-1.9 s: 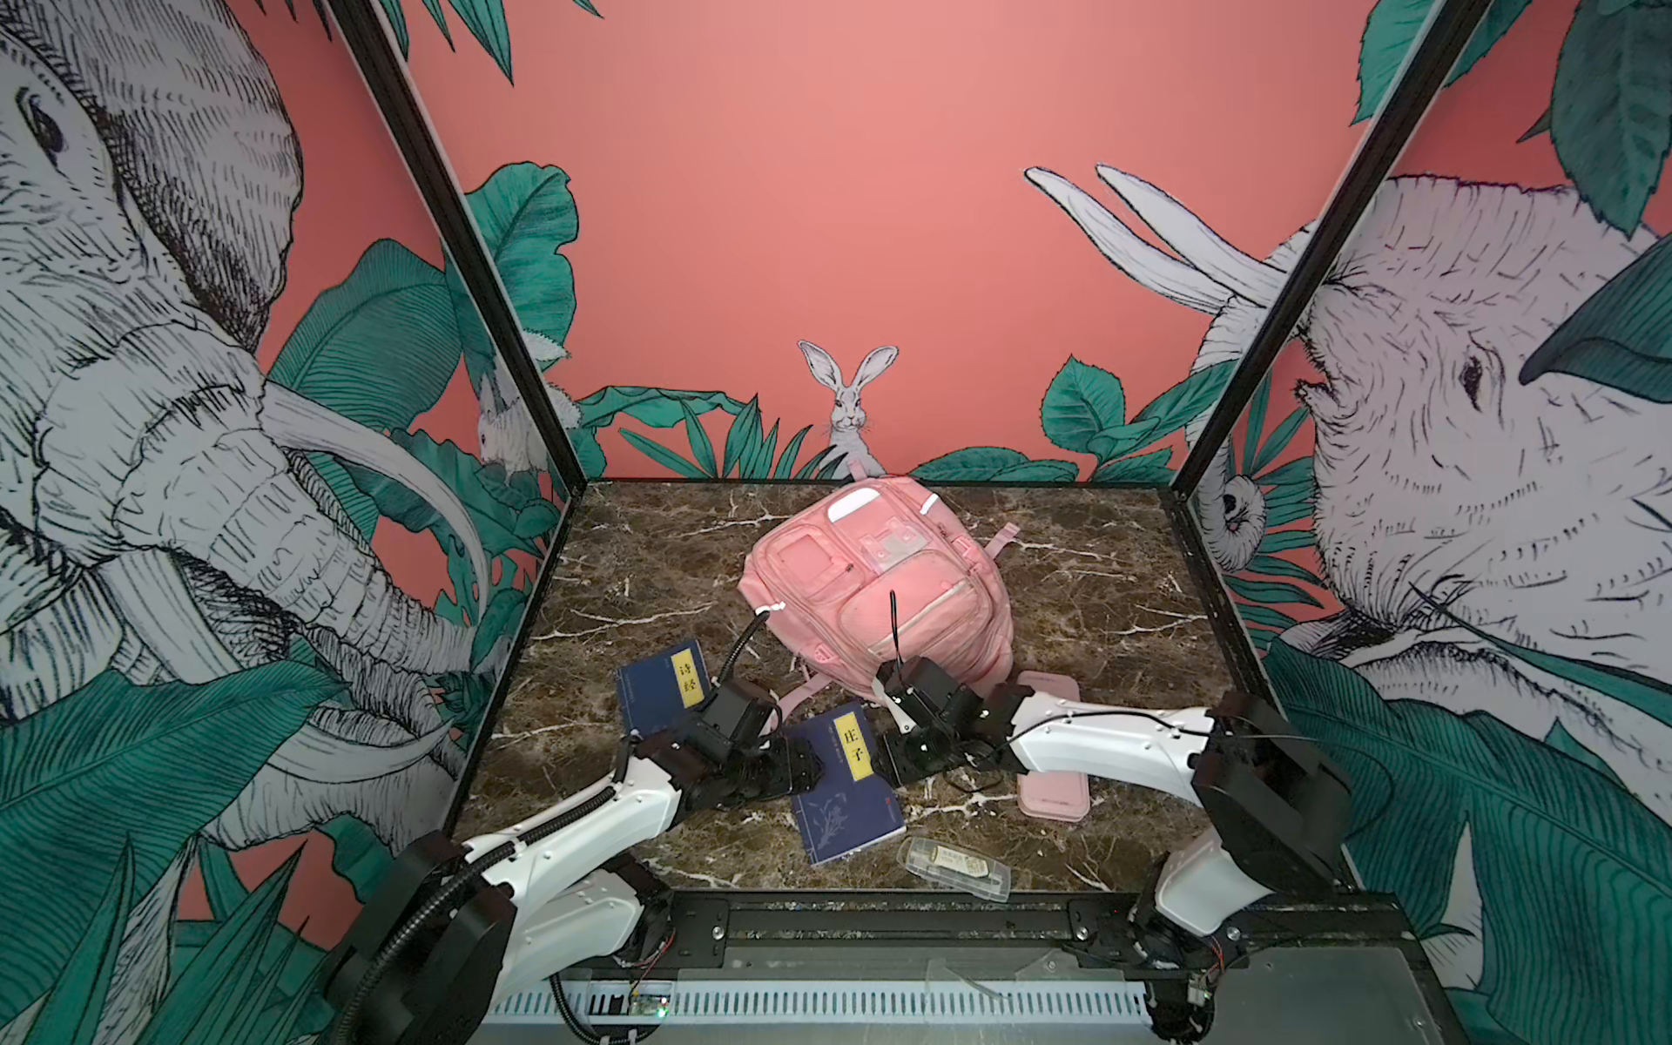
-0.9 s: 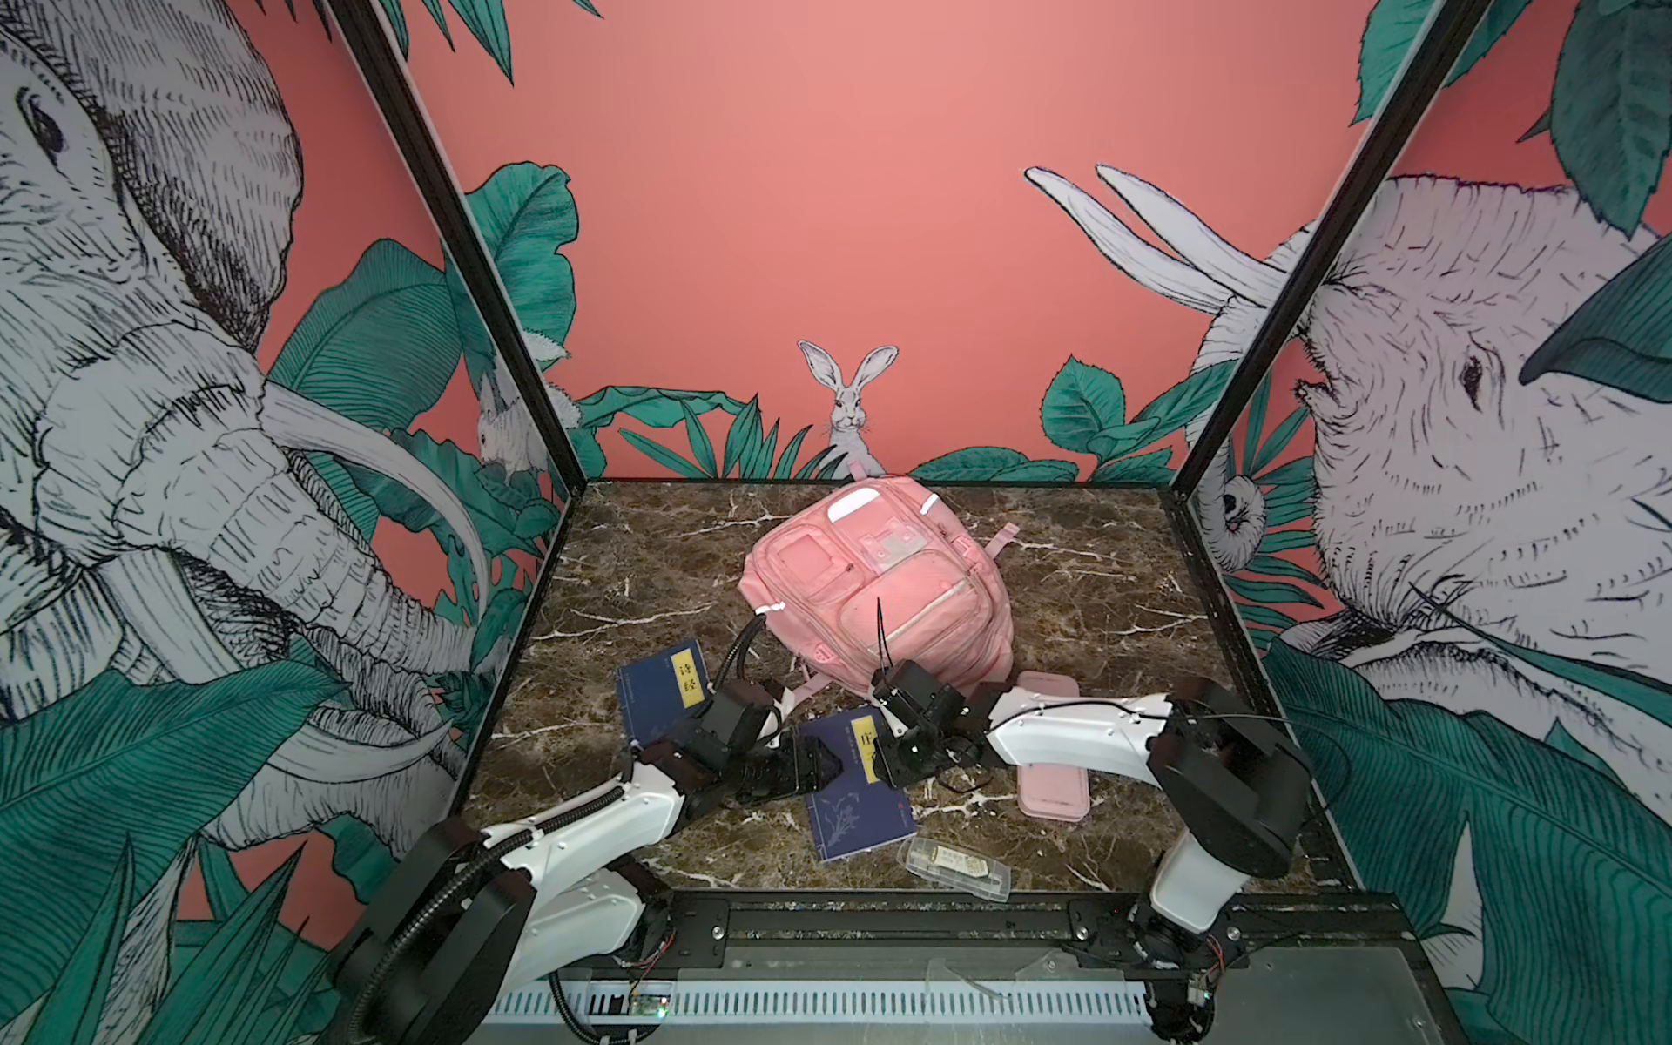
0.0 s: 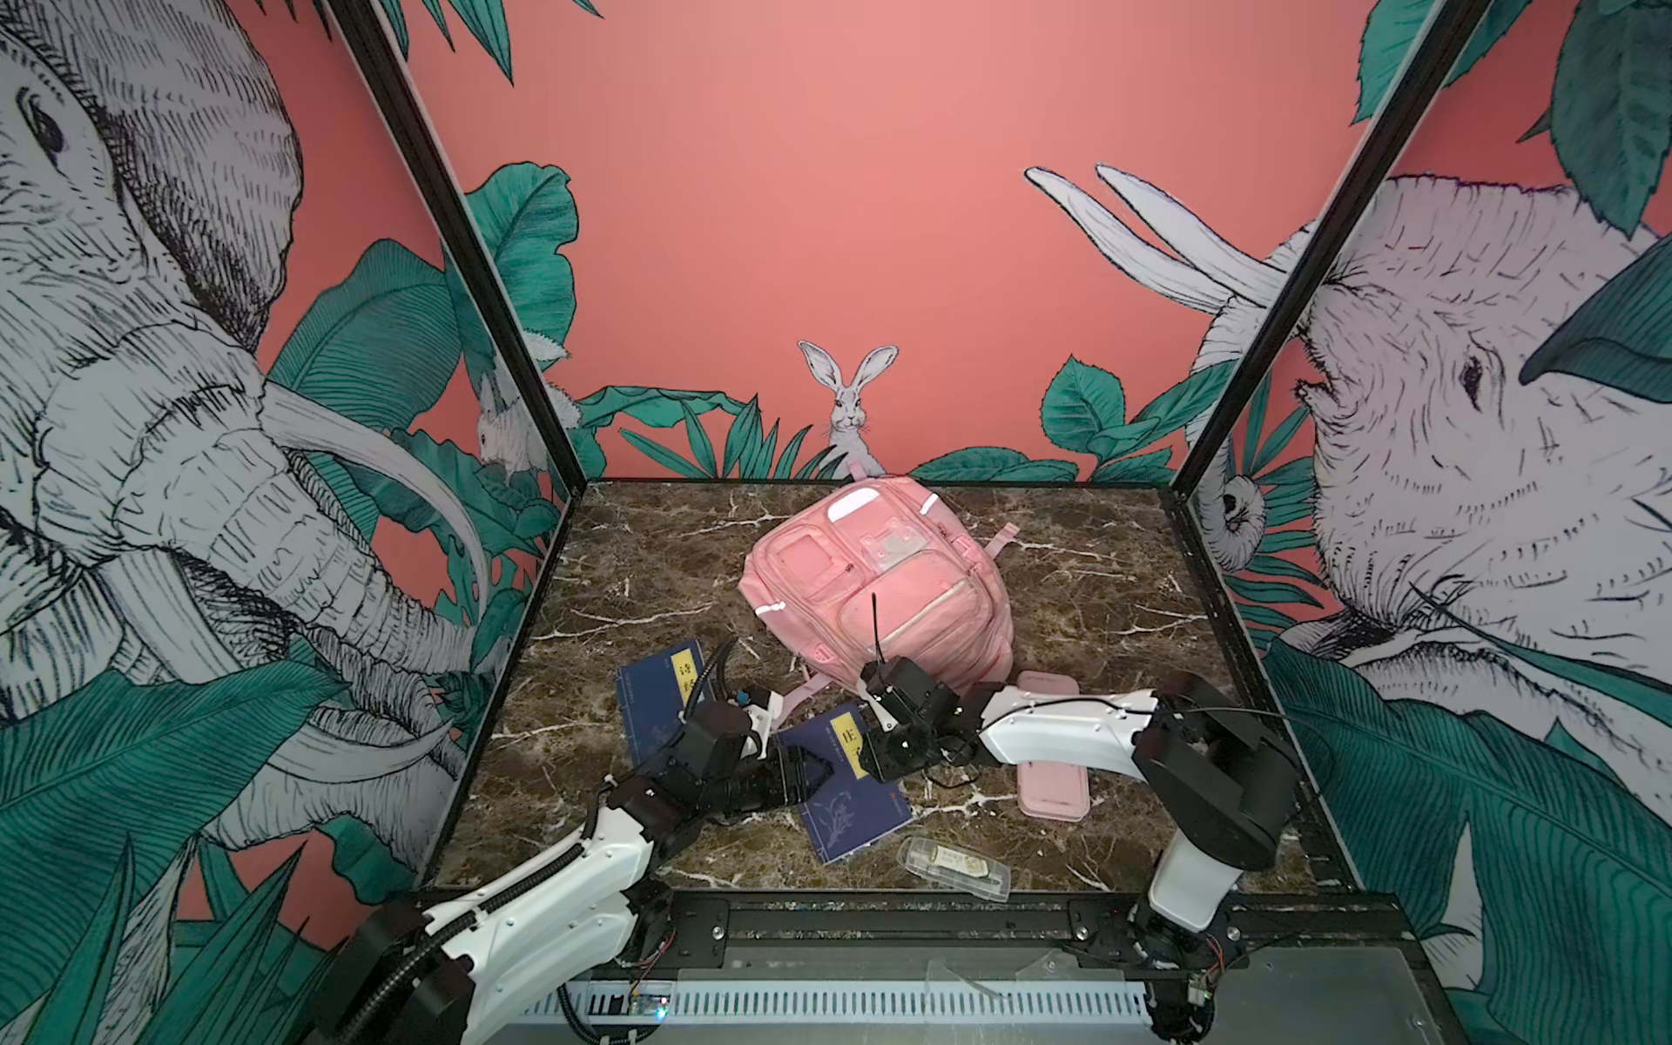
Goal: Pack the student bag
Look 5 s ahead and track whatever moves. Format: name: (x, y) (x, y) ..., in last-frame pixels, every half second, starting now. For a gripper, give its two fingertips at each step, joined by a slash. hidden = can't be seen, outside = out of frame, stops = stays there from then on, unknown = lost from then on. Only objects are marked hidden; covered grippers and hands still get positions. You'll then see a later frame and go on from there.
blue book with yellow label: (841, 781) (841, 781) (841, 781) (843, 774) (844, 771) (844, 771) (849, 750) (854, 724) (880, 713) (895, 702) (895, 700)
left gripper: (833, 768)/(815, 786) (818, 779)/(799, 797) (826, 773)/(805, 789) (833, 755)/(812, 772) (833, 752)/(815, 768) (828, 760)/(812, 773) (836, 737)/(828, 747) (841, 711)/(836, 718) (865, 698)/(862, 705) (876, 686)/(874, 694) (877, 684)/(874, 692)
right gripper: (862, 752)/(880, 779) (860, 752)/(880, 779) (860, 752)/(880, 779) (858, 752)/(879, 777) (857, 752)/(878, 776) (862, 758)/(880, 781) (891, 718)/(907, 742) (888, 700)/(904, 726) (904, 683)/(919, 707) (902, 668)/(920, 692) (903, 663)/(917, 682)

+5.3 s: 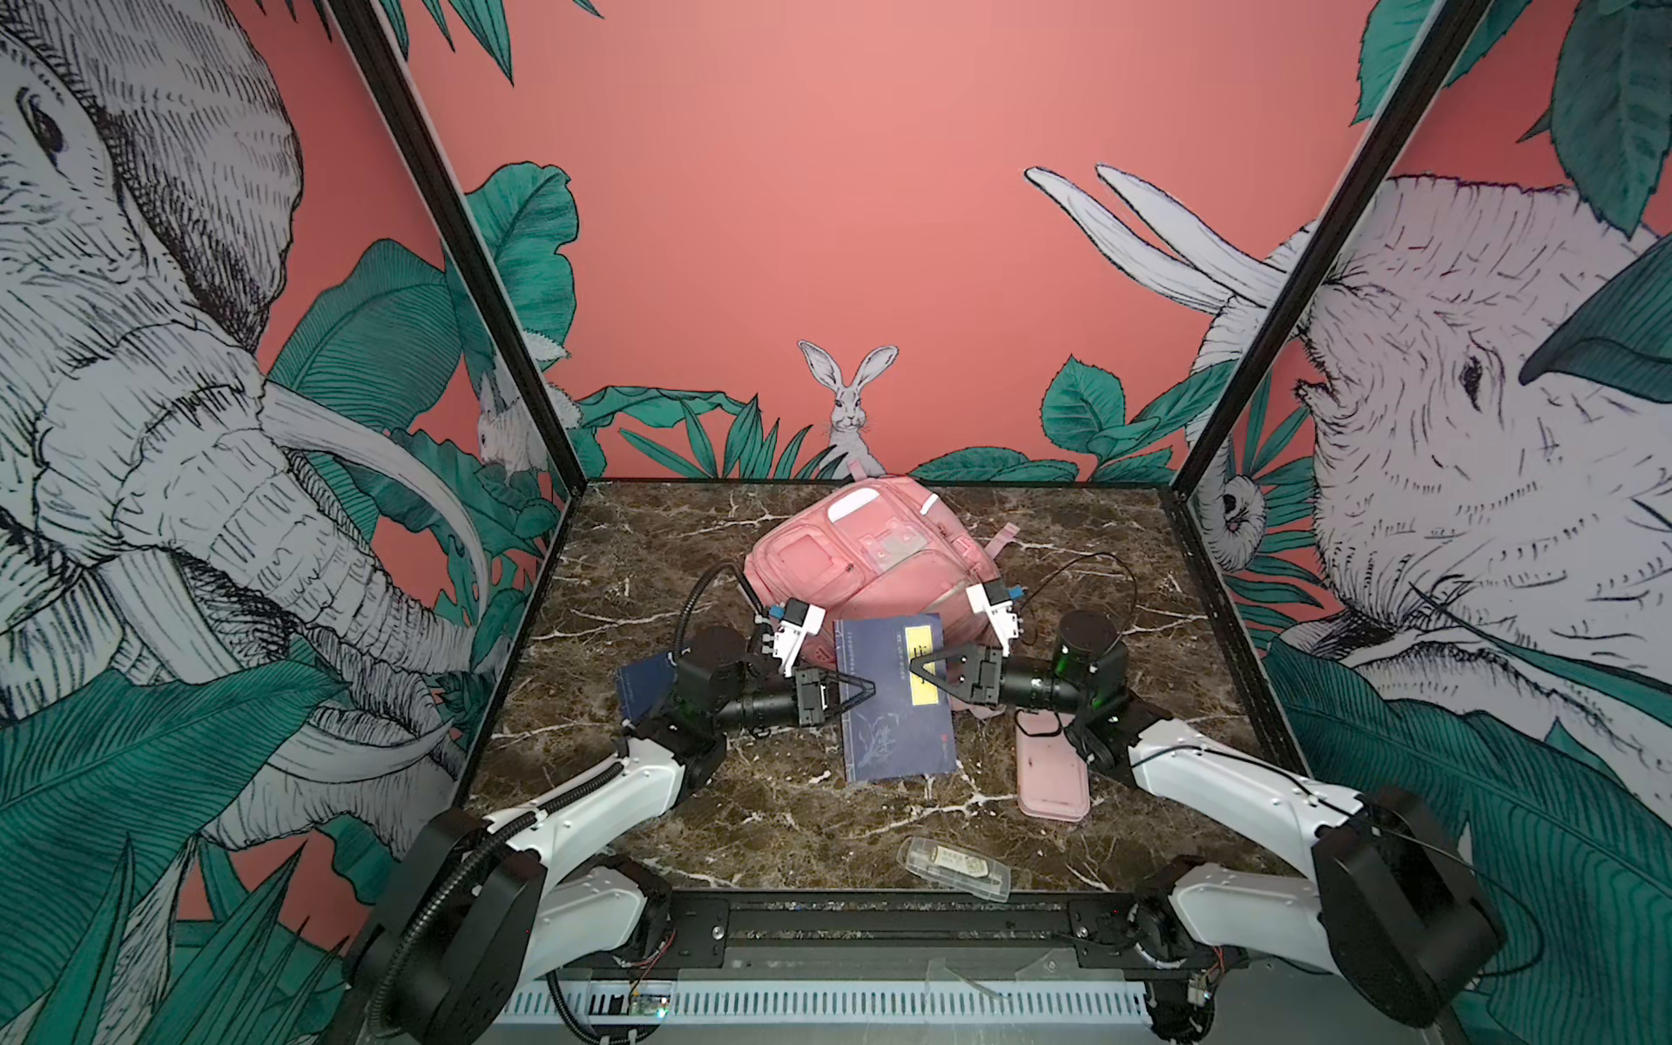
blue book with yellow label: (894, 700) (895, 702) (904, 703) (947, 682) (992, 668) (1022, 667) stops
left gripper: (875, 684)/(873, 692) (877, 686)/(874, 694) (881, 681)/(877, 690) (877, 666)/(873, 676) (891, 657)/(885, 671) (923, 656)/(910, 676) (944, 659)/(924, 684) (939, 661)/(922, 682) (940, 663)/(924, 680) (938, 651)/(925, 665) (924, 624)/(912, 635)
right gripper: (909, 661)/(917, 674) (913, 668)/(919, 678) (922, 671)/(926, 679) (967, 656)/(969, 664) (1012, 645)/(1015, 653) (1040, 646)/(1042, 654) stops

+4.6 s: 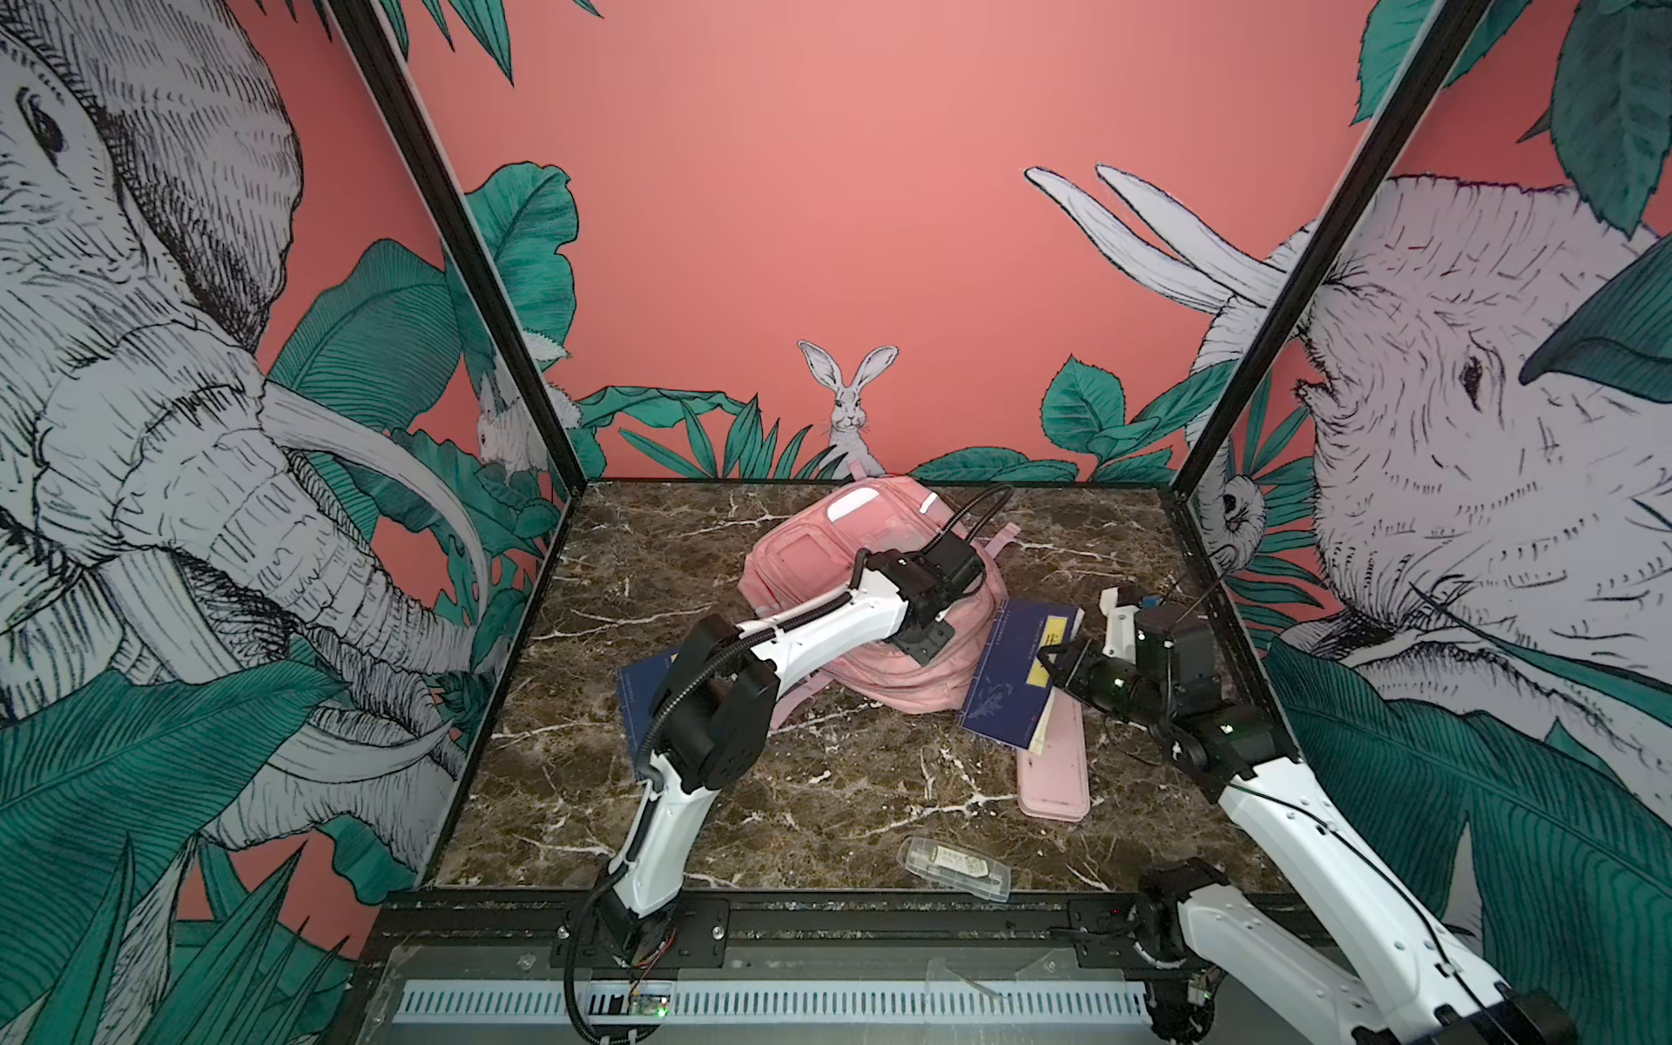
blue book with yellow label: (1021, 671) (1014, 670) (1003, 666) (960, 629) hidden hidden hidden hidden hidden hidden hidden
left gripper: (938, 648)/(925, 661) (920, 617)/(909, 629) (907, 588)/(896, 598) (902, 583)/(892, 594) (889, 574)/(878, 585) (877, 574)/(867, 585) (872, 573)/(862, 584) (870, 572)/(860, 583) (870, 573)/(860, 583) (875, 579)/(865, 590) (890, 597)/(880, 613)
right gripper: (1037, 651)/(1040, 658) (1031, 648)/(1034, 655) (1019, 643)/(1021, 651) (988, 612)/(991, 620) (949, 591)/(952, 599) (926, 594)/(928, 602) (917, 598)/(919, 606) (914, 600)/(919, 612) (928, 600)/(937, 618) (952, 609)/(962, 628) (981, 624)/(992, 645)

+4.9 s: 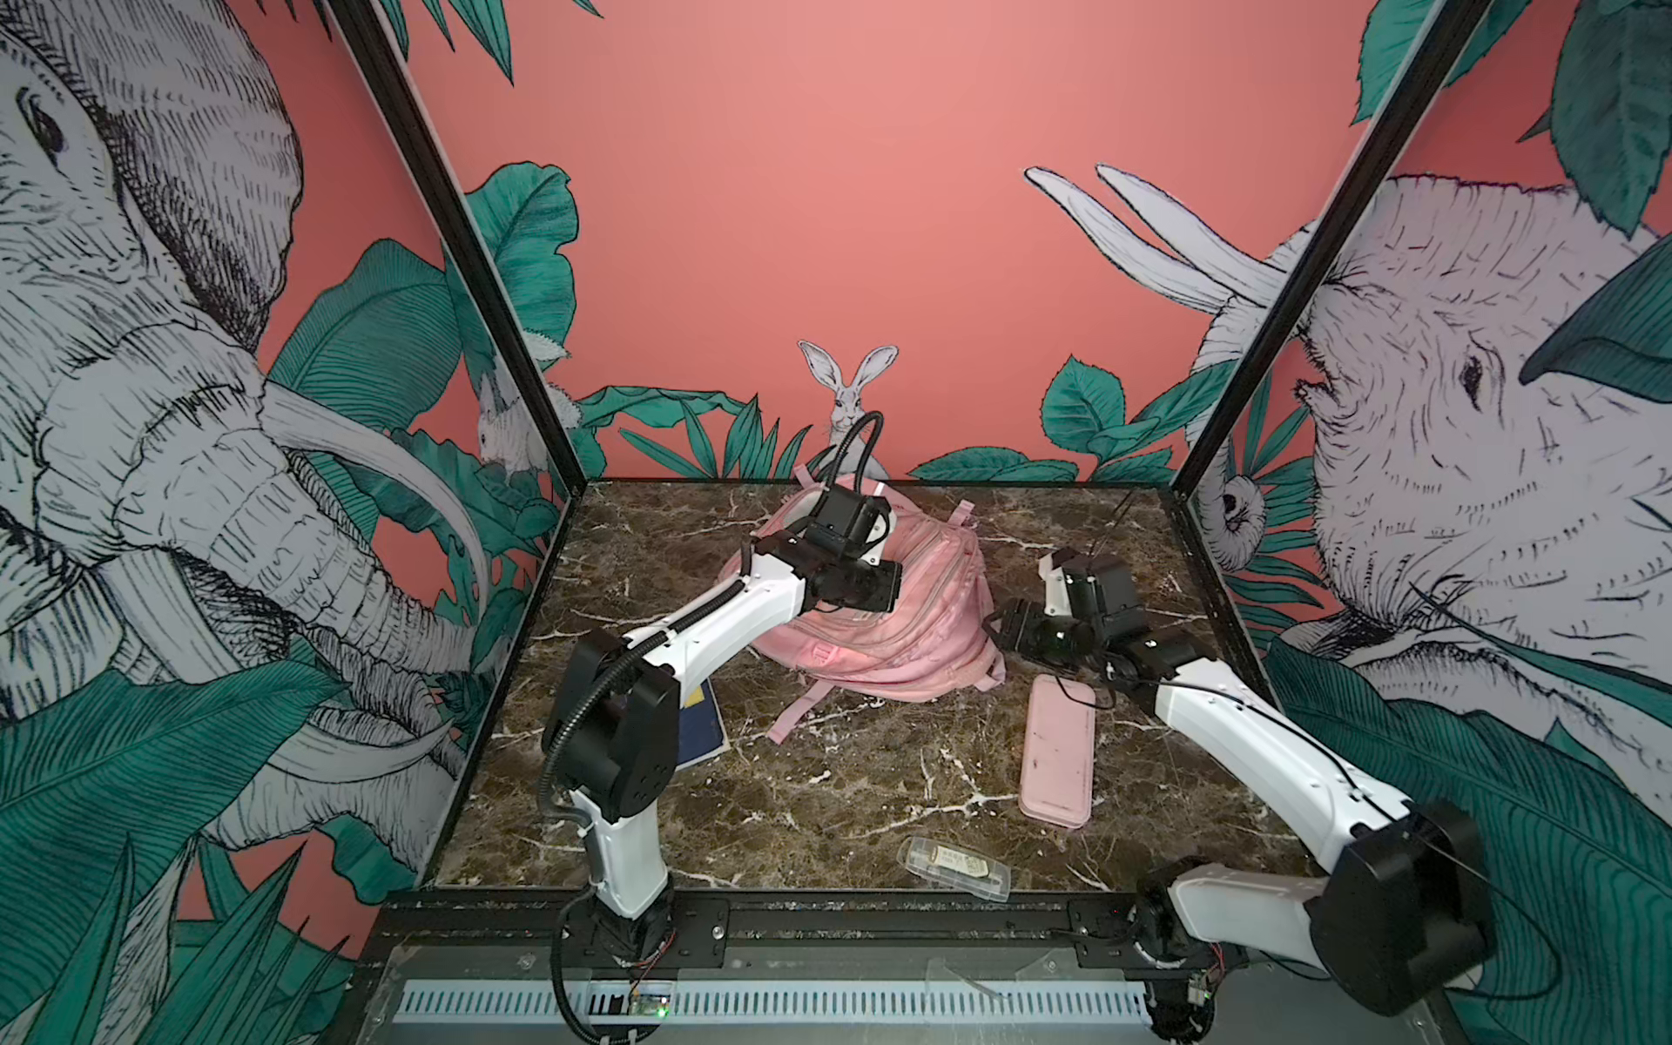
blue book with yellow label: (671, 708) (671, 708) (671, 708) (671, 708) (671, 708) (671, 708) (671, 708) (678, 707) (704, 705) stops
left gripper: (896, 596)/(886, 611) (868, 601)/(860, 619) (840, 606)/(833, 627) (812, 611)/(807, 635) (720, 669)/(711, 693) (651, 703)/(636, 727) (664, 691)/(643, 717) (670, 689)/(650, 715) (690, 701)/(671, 726) (703, 716)/(682, 737) (703, 716)/(682, 737)
right gripper: (985, 622)/(995, 643) (966, 630)/(977, 652) (947, 639)/(959, 662) (927, 648)/(940, 671) (877, 665)/(892, 690) (839, 686)/(855, 710) (831, 692)/(850, 716) (832, 691)/(850, 717) (816, 683)/(834, 709) (771, 679)/(789, 702) (736, 675)/(754, 698)

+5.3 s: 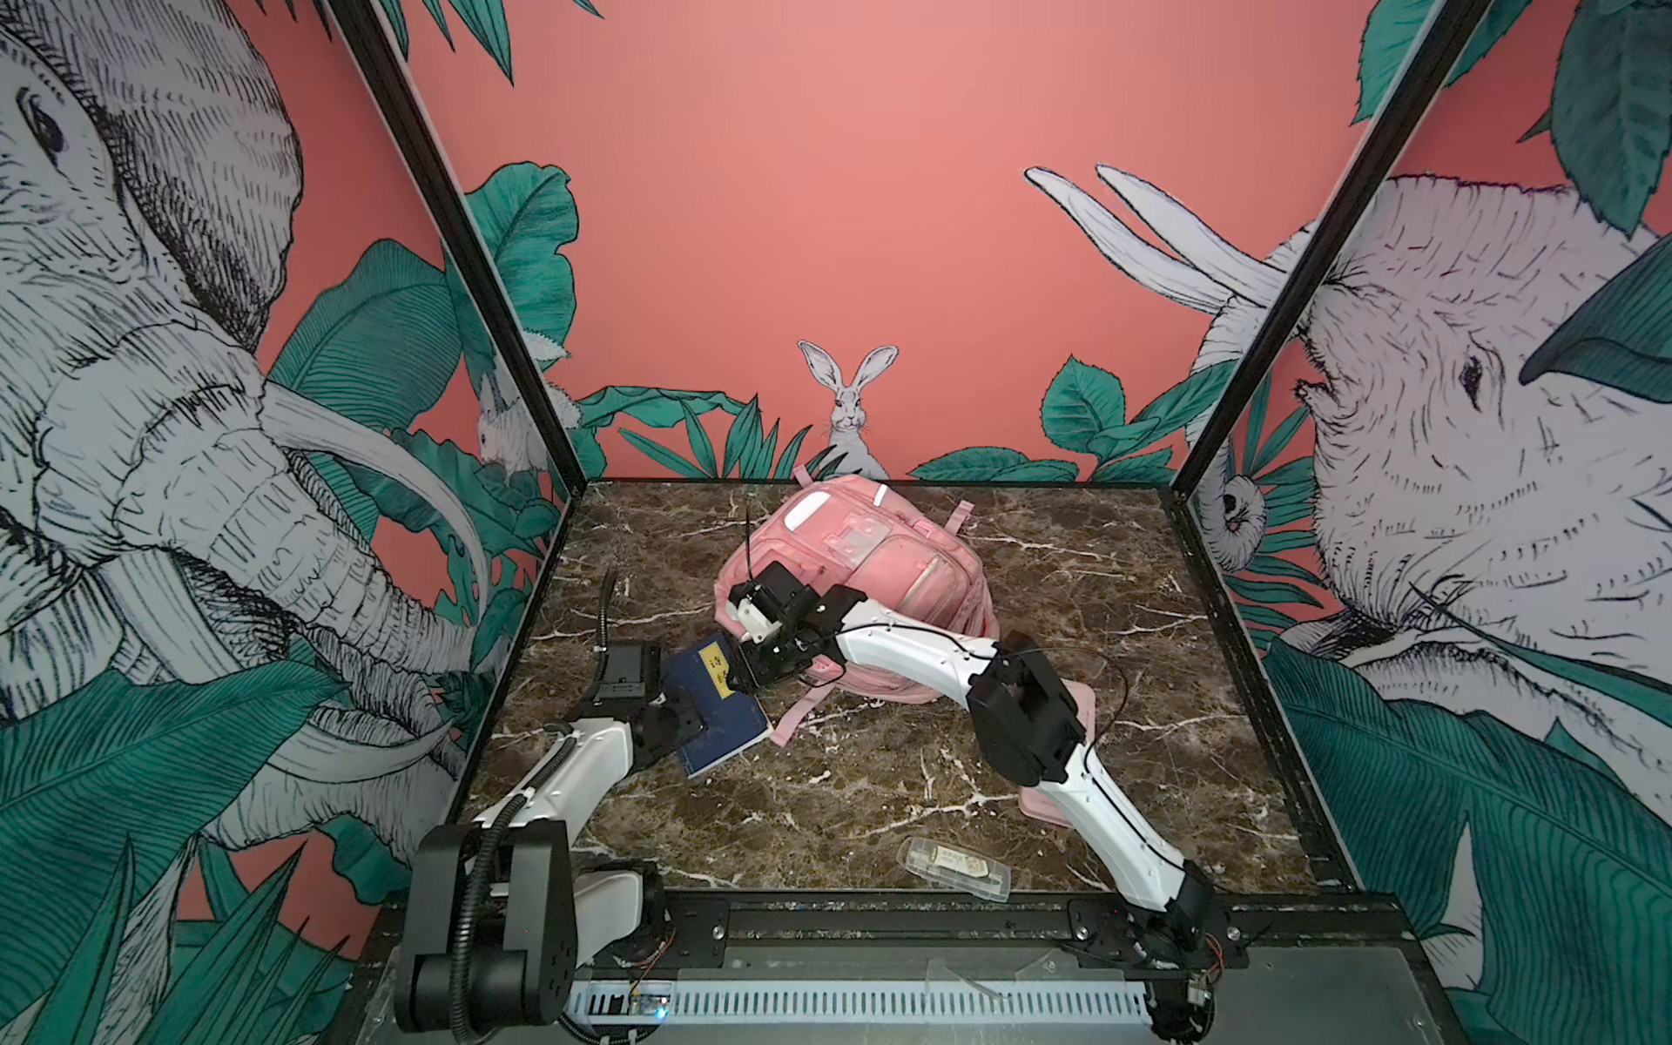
right gripper: (726, 671)/(745, 692) (729, 674)/(745, 695) (763, 713)/(778, 737) (752, 703)/(769, 725) (731, 672)/(749, 691) (731, 677)/(749, 698) (740, 679)/(759, 698) (745, 677)/(763, 698) stops

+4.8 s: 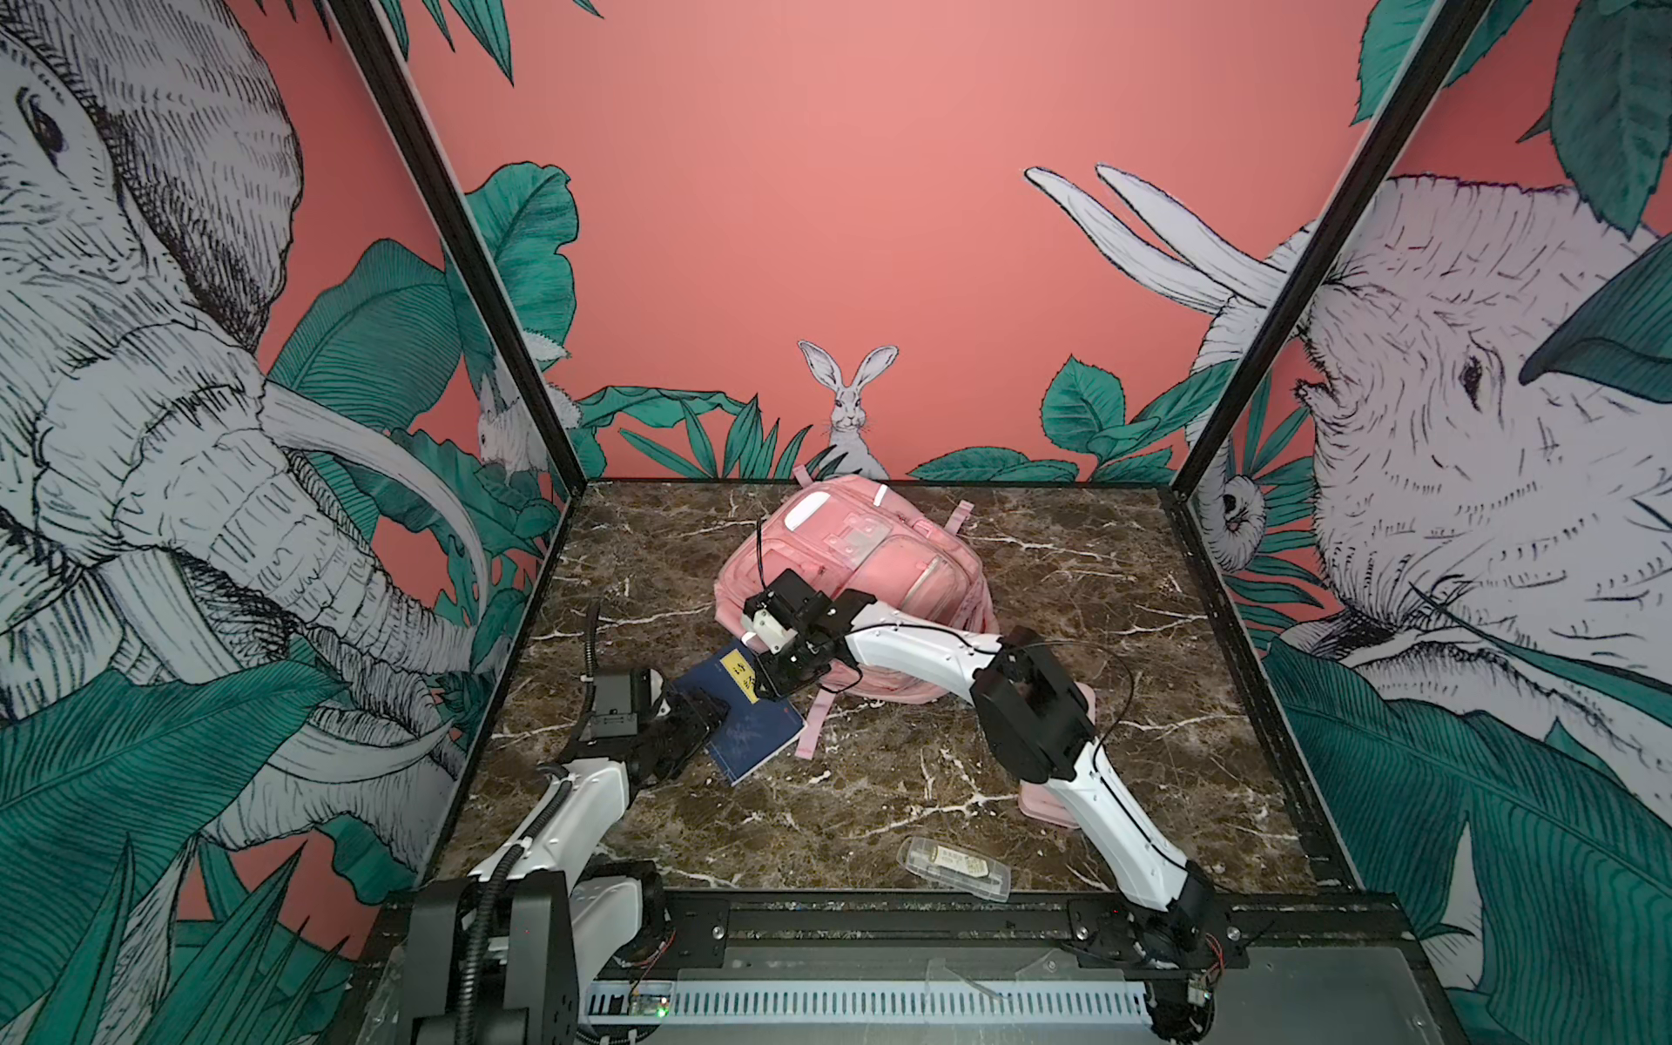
left gripper: (726, 703)/(708, 734) (729, 695)/(713, 726) (734, 670)/(715, 717) (725, 693)/(708, 727) (725, 706)/(707, 735) (733, 691)/(715, 722) (737, 687)/(721, 714) (730, 683)/(719, 704) (733, 700)/(723, 716) stops

